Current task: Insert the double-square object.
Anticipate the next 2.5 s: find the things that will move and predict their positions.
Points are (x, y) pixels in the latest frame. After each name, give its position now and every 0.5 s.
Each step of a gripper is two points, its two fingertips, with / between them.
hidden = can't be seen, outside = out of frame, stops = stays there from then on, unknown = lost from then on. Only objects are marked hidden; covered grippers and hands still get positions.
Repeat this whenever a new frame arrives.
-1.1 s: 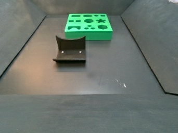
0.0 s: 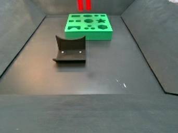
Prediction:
red double-square peg: (84, 0) (81, 5) (80, 9) (76, 10) (74, 12) (74, 17)
robot gripper: outside (74, 4)/(88, 4) (72, 8)/(87, 7) (69, 9)/(83, 9) (66, 12)/(80, 11) (67, 16)/(81, 15)

